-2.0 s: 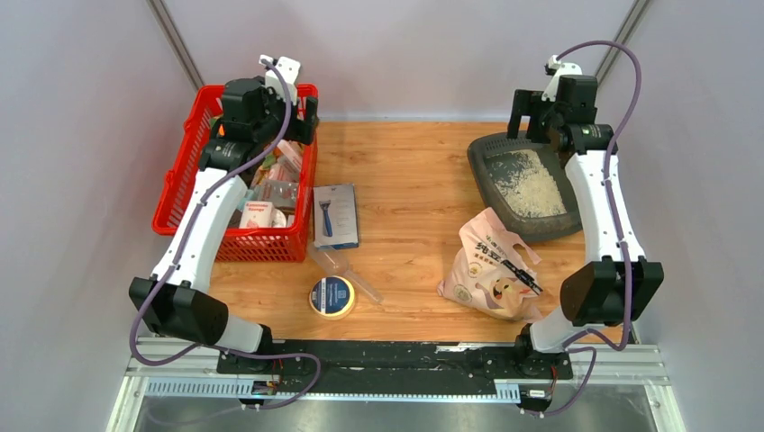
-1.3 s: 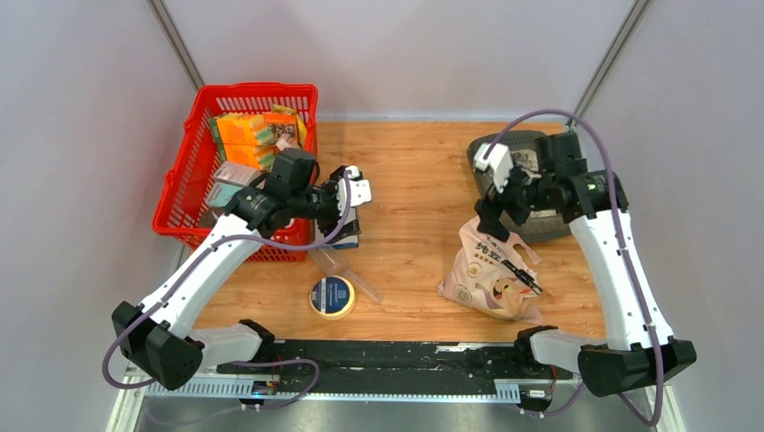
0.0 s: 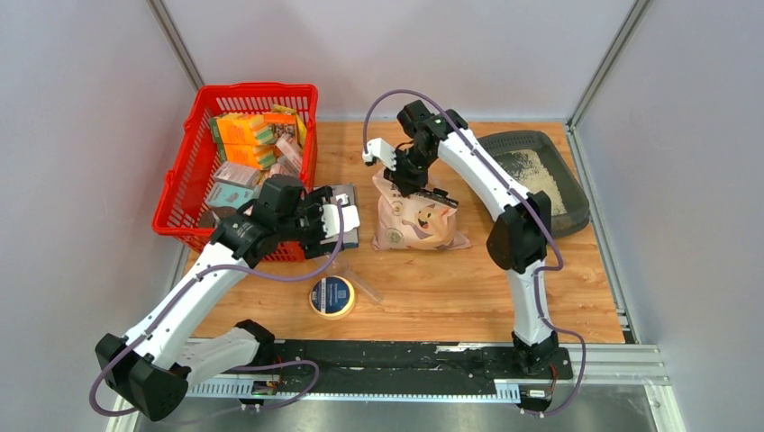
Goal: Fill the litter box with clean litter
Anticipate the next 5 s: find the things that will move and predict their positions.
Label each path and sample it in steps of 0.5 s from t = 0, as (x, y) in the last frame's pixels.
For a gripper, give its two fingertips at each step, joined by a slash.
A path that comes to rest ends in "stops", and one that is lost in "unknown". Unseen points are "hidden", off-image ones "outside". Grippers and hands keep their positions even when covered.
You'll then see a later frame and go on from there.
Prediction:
black bag clip: (437, 197) (437, 200) (437, 200) (438, 207) (446, 243) (446, 267) (462, 284) (467, 296) stops
robot's left gripper: (327, 209)/(334, 241) (331, 214)/(338, 245) (333, 212)/(339, 243) (335, 213)/(341, 244) (334, 213)/(341, 244) (336, 219)/(342, 248) (339, 220)/(344, 248) (337, 217)/(338, 246) (345, 150)/(360, 169) stops
robot's right gripper: (405, 196)/(405, 192) (417, 204)/(422, 179) (430, 209)/(434, 189) (438, 199)/(438, 198) (446, 213)/(447, 212) (446, 264)/(446, 263) (463, 287)/(463, 285) (471, 275)/(472, 264) (455, 175)/(467, 163) (432, 173)/(446, 177) (424, 187)/(425, 188)

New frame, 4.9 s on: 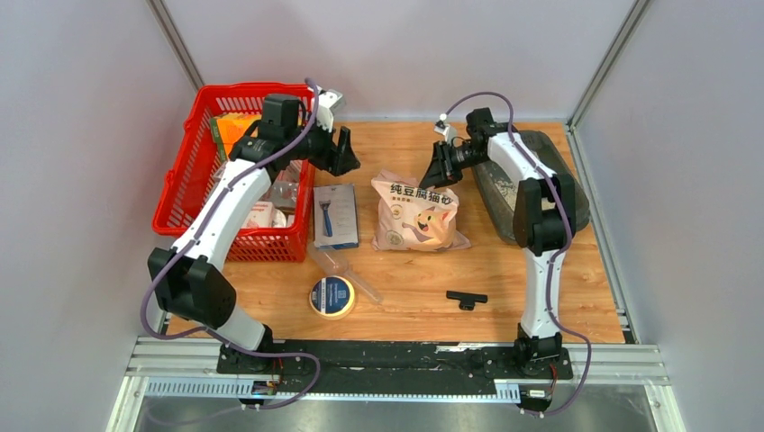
robot's left gripper: (341, 153)/(359, 164) (347, 147)/(364, 161) (384, 148)/(393, 174) (389, 138)/(396, 170) (403, 160)/(404, 186) (405, 172)/(405, 172) (397, 178)/(397, 178) stops
robot's right gripper: (422, 186)/(425, 187) (432, 153)/(432, 153) (423, 163)/(423, 163) (429, 167)/(429, 167) (431, 170)/(431, 170) (438, 165)/(455, 150) (450, 188)/(476, 180) (443, 203)/(474, 197) (472, 205)/(507, 201) (443, 204)/(469, 199) (464, 204)/(464, 204)

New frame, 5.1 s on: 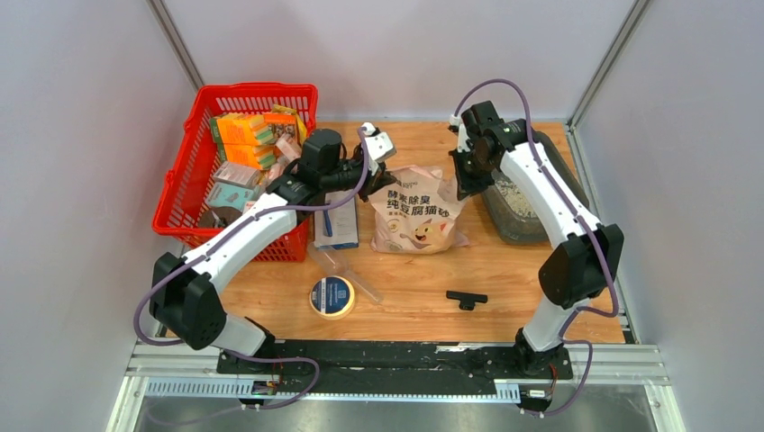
pink cat litter bag: (418, 211) (415, 183) (412, 177) stops
clear plastic scoop: (343, 271) (343, 271) (343, 271) (343, 271) (343, 271) (343, 271) (344, 272) (344, 272) (343, 273) (346, 271) (371, 209)
robot's left gripper: (395, 177)/(395, 177) (399, 155)/(399, 155) (398, 128)/(405, 140) (385, 145)/(393, 165) (351, 227)/(347, 239) (344, 251)/(340, 257) (348, 268)/(341, 274) (353, 250)/(347, 256) (350, 257)/(341, 266) (342, 267)/(342, 267) (367, 213)/(367, 213)
robot's right gripper: (460, 198)/(460, 198) (454, 175)/(454, 175) (442, 166)/(471, 162) (435, 152)/(466, 145) (448, 183)/(476, 168) (450, 187)/(478, 171) (452, 194)/(480, 177) (451, 195)/(479, 178) (452, 201)/(480, 184) (455, 202)/(482, 185) (464, 161)/(494, 146)

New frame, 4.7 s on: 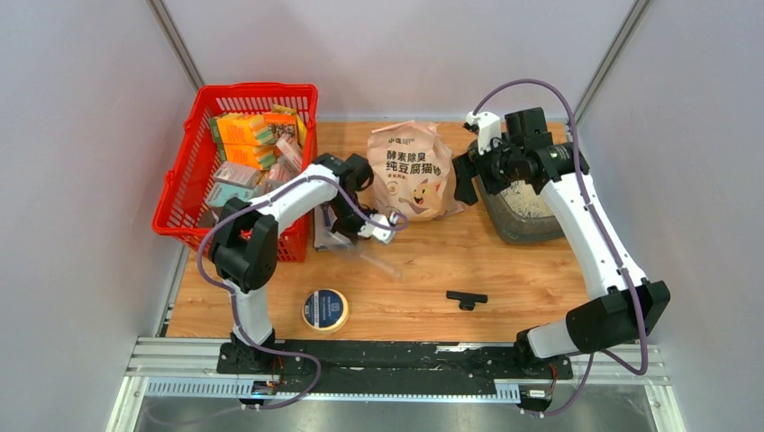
clear plastic scoop: (359, 253) (382, 171) (393, 137) (397, 145) (401, 153) (403, 154) (449, 118) (461, 116) (461, 130) (463, 149) (461, 162)
robot's left gripper: (355, 243)/(355, 243) (372, 169)/(372, 169) (381, 136)/(381, 136) (395, 138)/(395, 138) (400, 141)/(400, 141) (401, 142)/(401, 142) (381, 117)/(393, 138) (395, 123)/(403, 143) (401, 141)/(401, 141) (399, 162)/(399, 162) (399, 162)/(399, 162)
robot's right gripper: (457, 196)/(485, 180) (454, 120)/(484, 109) (422, 120)/(439, 118) (413, 124)/(424, 124) (414, 130)/(422, 130) (417, 135)/(420, 135) (465, 99)/(469, 99) (492, 96)/(498, 95) (467, 119)/(472, 118) (464, 137)/(471, 136) (464, 150)/(470, 148)

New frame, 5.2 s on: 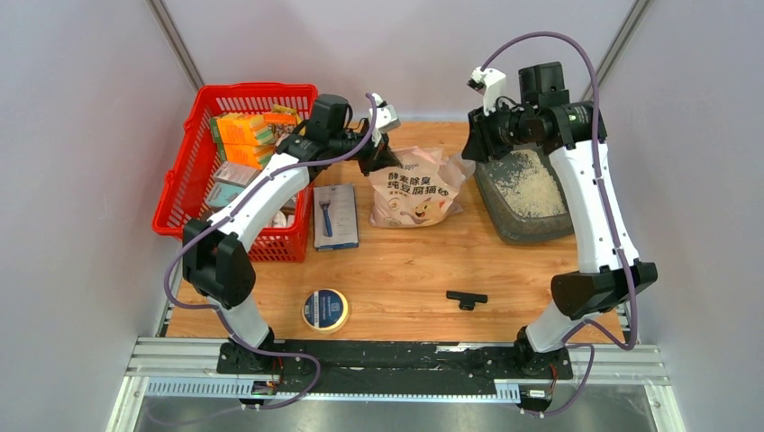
clear plastic scoop: (461, 167) (456, 172) (451, 174) (438, 182) (434, 182) (437, 178) (451, 166) (463, 166) (469, 163) (478, 162) (492, 157)
robot's right gripper: (463, 156)/(469, 152) (458, 163)/(464, 159) (454, 158)/(461, 157) (449, 176)/(455, 175) (442, 178)/(448, 178) (444, 169)/(449, 172) (467, 152)/(468, 157) (482, 153)/(482, 157) (490, 151)/(489, 156) (507, 148)/(507, 153) (521, 146)/(520, 151)

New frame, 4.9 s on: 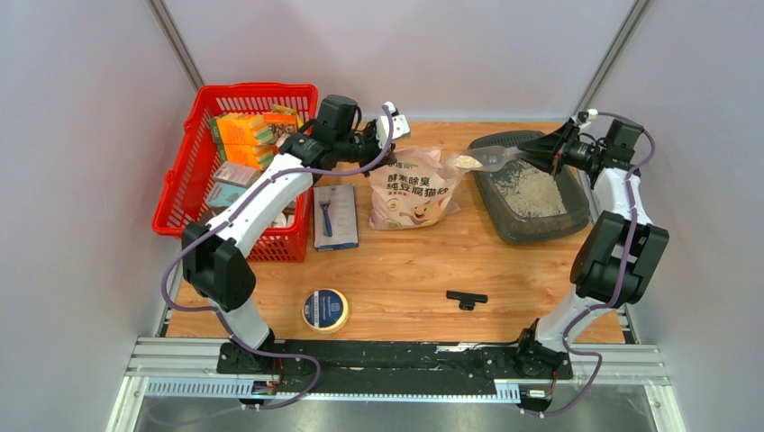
clear plastic scoop: (491, 158) (506, 152) (526, 156) (552, 178) (550, 176) (531, 137) (464, 155) (453, 165) (442, 174) (432, 183) (430, 183)
robot's right gripper: (519, 146)/(518, 151) (532, 141)/(530, 146) (559, 145)/(558, 150) (578, 173)/(578, 179) (562, 171)/(567, 175) (541, 109)/(548, 107) (481, 145)/(485, 143) (465, 162)/(469, 157) (449, 168)/(455, 165) (436, 181)/(442, 179) (428, 176)/(433, 176)

